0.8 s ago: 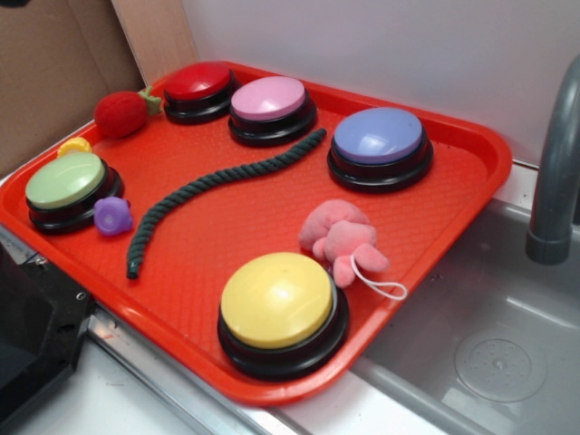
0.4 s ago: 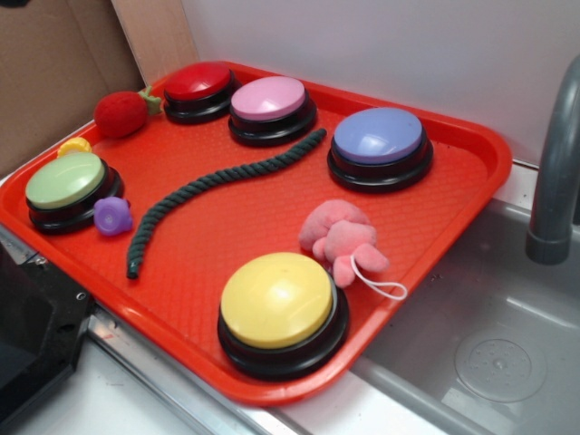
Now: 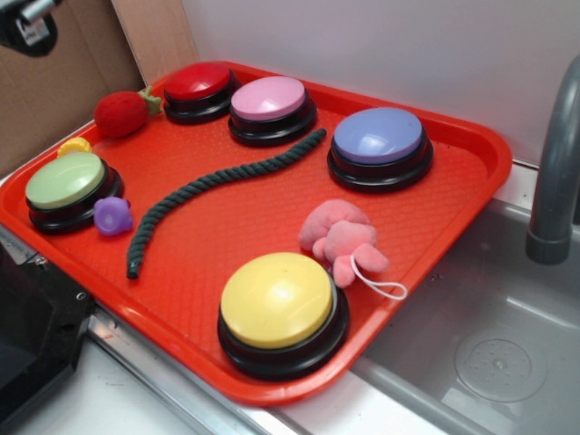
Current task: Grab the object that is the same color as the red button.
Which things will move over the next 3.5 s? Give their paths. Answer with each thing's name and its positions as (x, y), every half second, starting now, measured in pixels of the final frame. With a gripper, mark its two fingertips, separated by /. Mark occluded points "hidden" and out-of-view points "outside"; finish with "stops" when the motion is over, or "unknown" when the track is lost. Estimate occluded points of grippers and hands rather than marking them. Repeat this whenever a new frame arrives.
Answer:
red plush strawberry: (124, 113) (124, 113) (124, 113) (124, 113) (124, 114) (116, 118) (100, 95) (107, 72)
robot's right gripper: outside/(43, 42) (20, 61)/(69, 93) (65, 86)/(116, 116) (97, 84)/(145, 113) (108, 94)/(152, 122) (110, 106)/(139, 123) (100, 86)/(126, 98) (116, 60)/(139, 73)

